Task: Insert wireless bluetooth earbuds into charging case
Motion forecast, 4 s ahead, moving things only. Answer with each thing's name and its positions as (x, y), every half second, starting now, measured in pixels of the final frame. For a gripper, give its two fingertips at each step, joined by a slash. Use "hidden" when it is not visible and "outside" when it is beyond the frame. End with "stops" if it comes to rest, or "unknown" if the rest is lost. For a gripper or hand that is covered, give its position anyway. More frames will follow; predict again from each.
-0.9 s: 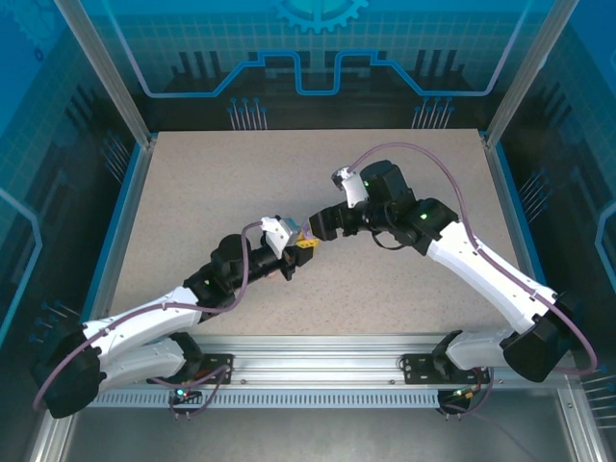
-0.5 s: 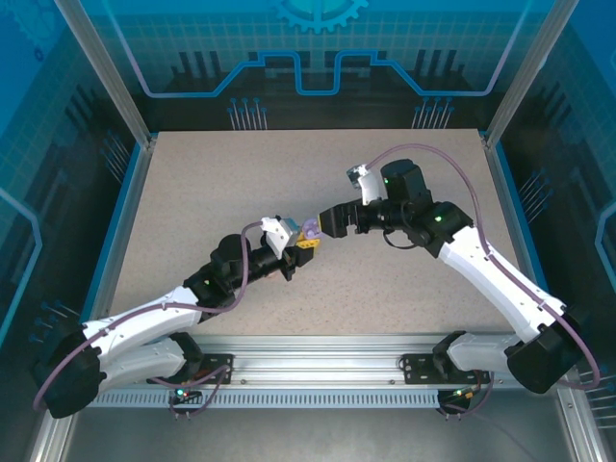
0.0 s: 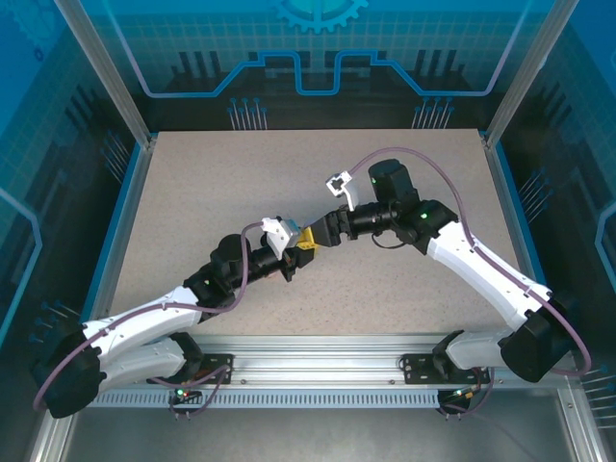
purple earbud charging case: (308, 233) (308, 234) (315, 247) (322, 260) hidden (324, 271) stops
robot's left gripper: (314, 233)/(318, 238) (315, 232)/(319, 237) (314, 236)/(318, 242) (321, 264)/(325, 265) (323, 273)/(329, 274) (308, 268)/(326, 269) (243, 219)/(277, 221) (195, 225)/(229, 223) (203, 224)/(235, 226)
robot's right gripper: (306, 231)/(320, 225) (309, 228)/(319, 222) (331, 219)/(353, 211) (379, 216)/(412, 217) (385, 218)/(418, 221) (399, 222)/(434, 226) (415, 236)/(451, 239) (404, 221)/(437, 221) (399, 218)/(431, 216)

